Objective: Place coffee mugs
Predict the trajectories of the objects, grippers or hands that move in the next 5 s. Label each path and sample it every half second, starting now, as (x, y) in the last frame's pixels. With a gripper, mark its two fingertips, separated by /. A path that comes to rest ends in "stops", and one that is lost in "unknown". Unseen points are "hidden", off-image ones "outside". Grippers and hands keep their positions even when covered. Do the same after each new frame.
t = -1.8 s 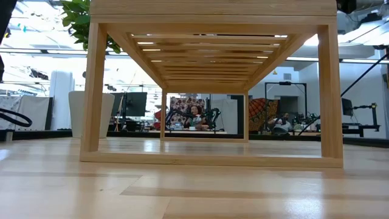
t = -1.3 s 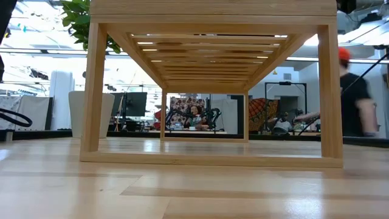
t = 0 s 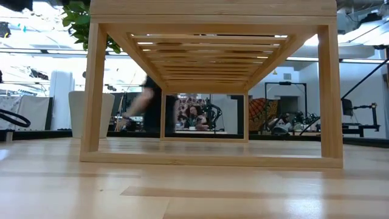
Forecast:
left gripper: outside outside (101, 26)/(103, 31) (100, 32)/(101, 37) (98, 41)/(100, 46) (97, 54)/(98, 58) stops
right gripper: outside outside outside outside outside outside outside (311, 45)/(311, 48) (308, 52)/(308, 55) stops

